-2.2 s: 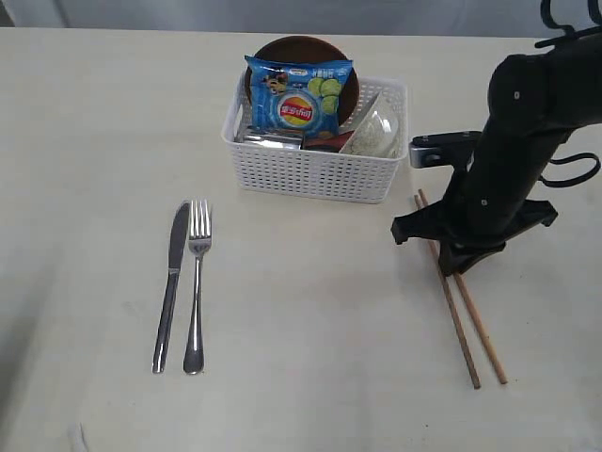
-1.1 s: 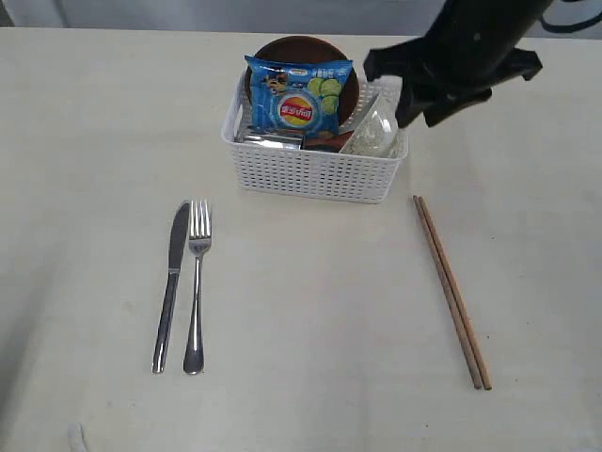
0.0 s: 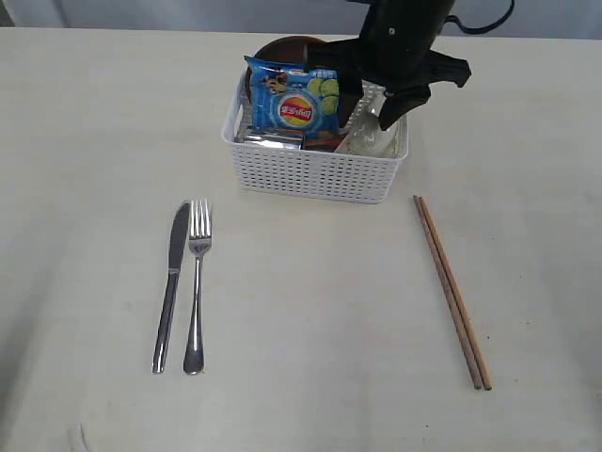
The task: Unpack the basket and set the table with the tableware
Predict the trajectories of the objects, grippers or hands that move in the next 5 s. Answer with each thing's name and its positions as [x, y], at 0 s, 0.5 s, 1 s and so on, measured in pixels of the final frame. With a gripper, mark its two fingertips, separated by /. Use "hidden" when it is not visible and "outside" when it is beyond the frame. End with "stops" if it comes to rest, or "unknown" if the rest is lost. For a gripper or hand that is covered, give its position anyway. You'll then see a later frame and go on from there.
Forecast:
white ceramic bowl: [371, 135] [363, 135] [364, 113] [374, 75] [385, 36] [344, 107] [296, 239] [286, 269] [291, 263] [295, 269] [296, 267]
steel cup: [271, 151] [268, 166] [268, 175] [270, 173] [270, 172] [270, 171] hidden hidden [270, 171] stops
blue bag of chips: [296, 102] [281, 120] [273, 123] [273, 116] stops
round brown plate: [302, 86] [286, 92] [278, 97] stops
dark wooden spoon: [310, 142] [308, 151] [307, 143] [309, 143] [311, 156] hidden hidden hidden hidden [311, 158] [311, 158]
robot's right gripper: [340, 123]/[382, 126] [364, 122]/[379, 123] [363, 74]/[365, 74] [398, 11]/[400, 11] outside [363, 7]/[364, 7] [304, 192]/[306, 192] [285, 233]/[286, 233] [323, 213]/[324, 213] [353, 240]/[353, 240] [305, 109]/[339, 98]

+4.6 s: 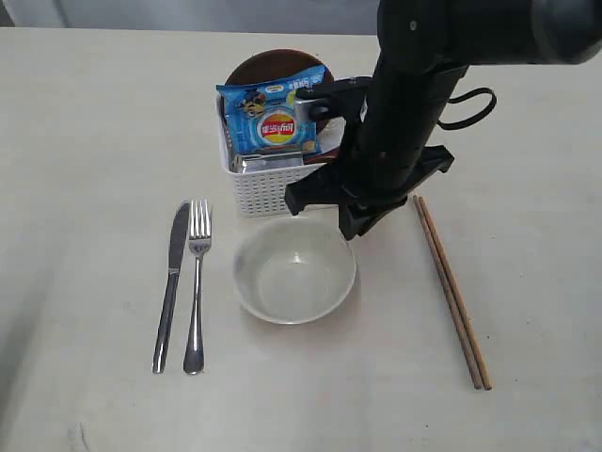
steel cup: [270, 171] [270, 171] [270, 171] [270, 171] [269, 171] [285, 145] [248, 98] [201, 101] [186, 133] [195, 145] [187, 147]
blue bag of chips: [273, 118] [273, 118] [273, 118] [273, 118] [272, 117] [273, 118] [276, 117] [279, 116] [282, 116] stops
robot's right gripper: [346, 234]/[353, 231] [302, 88]/[337, 77] [281, 127]/[319, 127] [275, 145]/[309, 149] [269, 155]/[303, 161] [281, 136]/[284, 136] [248, 84]/[252, 84] [151, 97]/[156, 96] [164, 134]/[168, 132] [170, 149]/[173, 147] [159, 154]/[185, 136]

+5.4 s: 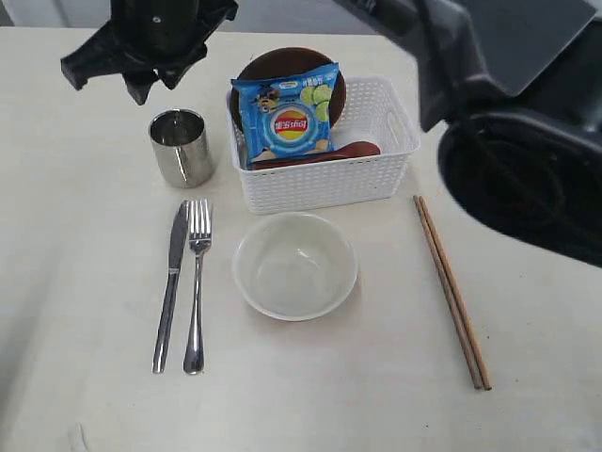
robot's right gripper: [136, 96]/[168, 82] [325, 76]/[357, 63] [356, 98]/[370, 81] [348, 155]/[356, 129] [340, 171]/[352, 142] [347, 157]/[347, 157] [346, 119]/[346, 119] [308, 153]/[318, 128] [335, 160]/[348, 134] [314, 122]/[335, 108] [318, 124]/[320, 123]

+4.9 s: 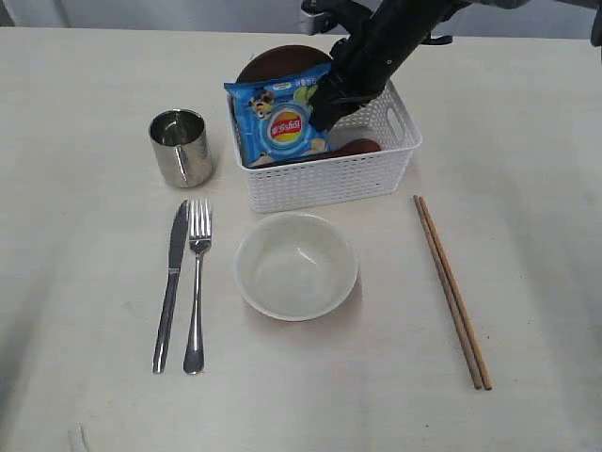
blue bag of chips: [281, 118] [303, 75] [399, 69] [497, 110] [490, 117] [483, 125] stops
round brown plate: [289, 95] [290, 104] [291, 113] [292, 115] [292, 115] [292, 115] [293, 121] stops
robot's right gripper: [312, 128]/[325, 119] [320, 93]/[320, 93] [489, 38]/[490, 38] [516, 144]/[533, 144] [381, 70]/[401, 55] [301, 143]/[322, 124] [300, 178]/[324, 152] [309, 188]/[323, 171] [314, 163]/[314, 163] [306, 108]/[306, 108] [335, 154]/[356, 120]

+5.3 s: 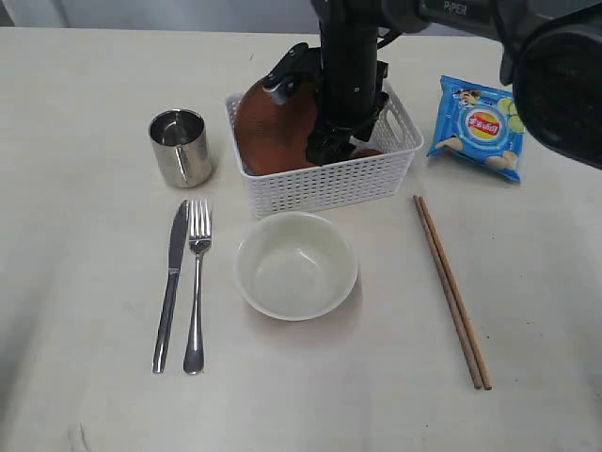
round brown plate: [291, 125] [286, 133] [285, 139] [289, 141] [293, 143] [294, 143] [283, 145] [293, 126] [344, 68] [526, 61] [575, 151]
white plastic basket: [323, 146] [322, 147] [320, 147] [320, 147] [320, 147] [320, 147] [308, 148] [303, 149] stops
robot's right gripper: [335, 176]/[359, 142] [326, 195]/[348, 168] [336, 165]/[336, 164] [337, 101]/[337, 101] [329, 122]/[360, 105] [320, 139]/[345, 125] [323, 150]/[334, 144] [330, 107]/[334, 105] [377, 30]/[382, 26] [582, 22]/[589, 22] outside

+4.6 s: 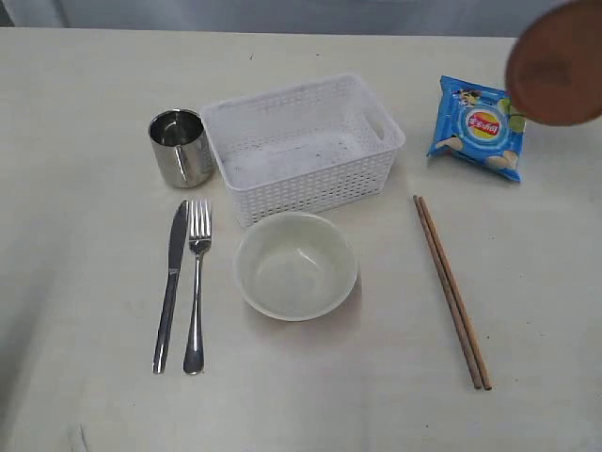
round brown plate: [568, 62] [577, 173] [571, 186] stops
white plastic basket: [303, 149] [303, 149] [303, 149] [303, 149] [314, 142] [364, 60] [396, 12] [398, 55] [397, 74] [373, 58] [354, 45]
dark wooden spoon: hidden hidden hidden hidden hidden hidden [440, 23] [448, 61] [444, 75] [408, 59] [378, 47]
robot's right gripper: outside outside outside [393, 67]/[429, 69] [369, 118]/[370, 117] outside outside outside outside outside outside

